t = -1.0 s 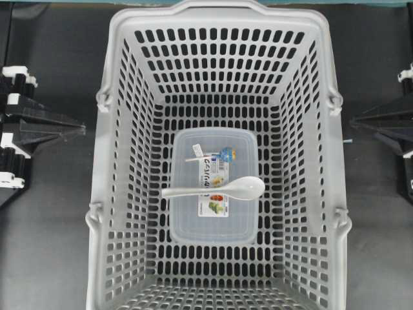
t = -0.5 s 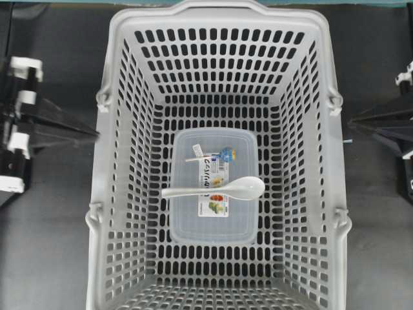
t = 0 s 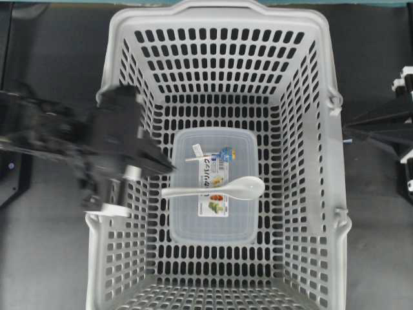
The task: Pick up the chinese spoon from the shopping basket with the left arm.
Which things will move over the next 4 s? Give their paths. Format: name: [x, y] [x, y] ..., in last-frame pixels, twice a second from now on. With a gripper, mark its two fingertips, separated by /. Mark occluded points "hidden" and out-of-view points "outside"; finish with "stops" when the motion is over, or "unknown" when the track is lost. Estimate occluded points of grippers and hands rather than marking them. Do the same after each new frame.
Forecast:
white chinese spoon: [217, 189] [217, 189] [217, 189] [217, 193] [221, 191] [230, 178] [230, 174] stops
robot's left gripper: [178, 167]/[177, 173] [216, 163]/[212, 210] [217, 174]/[214, 217] [219, 187]/[218, 206] [227, 187]/[226, 198] [231, 166]/[231, 179] stops
robot's right gripper: [360, 130]/[359, 117] [362, 153]/[357, 99] [362, 152]/[357, 99] [362, 152]/[357, 100] [362, 152]/[357, 100] [364, 151]/[359, 98] stops

